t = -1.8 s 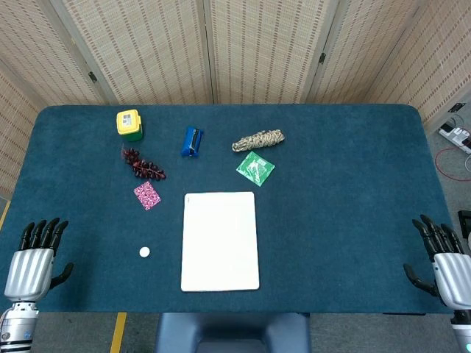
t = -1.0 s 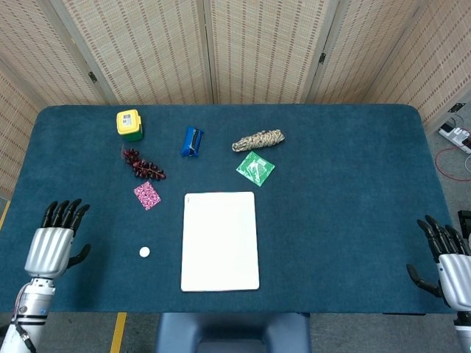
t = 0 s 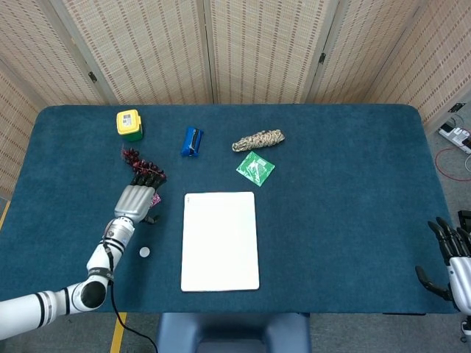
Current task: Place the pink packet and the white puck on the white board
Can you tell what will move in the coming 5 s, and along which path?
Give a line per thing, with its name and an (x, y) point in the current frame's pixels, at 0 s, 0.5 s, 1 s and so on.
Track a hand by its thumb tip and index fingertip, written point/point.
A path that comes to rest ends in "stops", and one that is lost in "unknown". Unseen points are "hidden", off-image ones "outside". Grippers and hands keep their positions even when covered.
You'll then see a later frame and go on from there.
pink patterned packet: (147, 196) (147, 196) (147, 196) (147, 196) (147, 196) (147, 196) (147, 197) (146, 198) (150, 196) (171, 204) (196, 218)
left robot hand: (158, 218)/(165, 179) (149, 217)/(151, 183) (148, 214)/(152, 182) (146, 210)/(155, 182) (147, 209)/(159, 182) (146, 208)/(160, 183) (143, 209)/(156, 186) (143, 210)/(156, 188) (146, 208)/(159, 186) (166, 215)/(180, 195) (191, 228)/(206, 210)
right robot hand: (417, 267)/(429, 222) (420, 268)/(433, 223) (422, 270)/(435, 225) stops

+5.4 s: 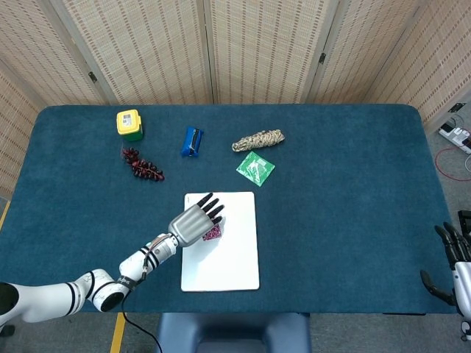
small white puck: hidden hidden (144, 252) (144, 252) (144, 252) (144, 252) (143, 252) (149, 246) (175, 233) (203, 226) (211, 222)
left robot hand: (205, 236)/(222, 218) (187, 233)/(203, 215) (152, 247)/(171, 225) (139, 259)/(155, 236) (144, 260)/(157, 241) (142, 259)/(151, 242) (140, 259)/(151, 241) (146, 254)/(158, 235) (172, 240)/(186, 222) (200, 233)/(215, 214) (206, 229)/(220, 210)
right robot hand: (422, 271)/(436, 227) (419, 270)/(432, 225) (412, 268)/(423, 223) (410, 268)/(420, 224) (410, 268)/(421, 224) (411, 268)/(421, 224) (410, 268)/(421, 224) (410, 267)/(420, 223) (411, 267)/(421, 223) (415, 269)/(426, 224) (419, 270)/(431, 226)

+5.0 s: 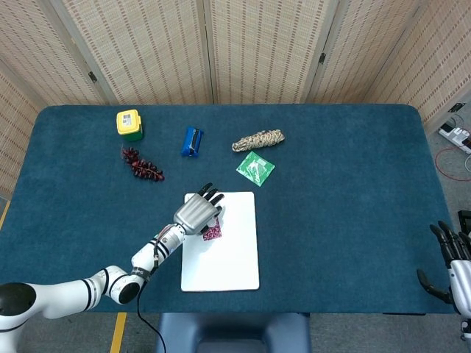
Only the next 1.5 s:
left robot hand: (207, 229)/(221, 210) (190, 222)/(206, 194) (142, 217)/(149, 185) (105, 224)/(104, 190)

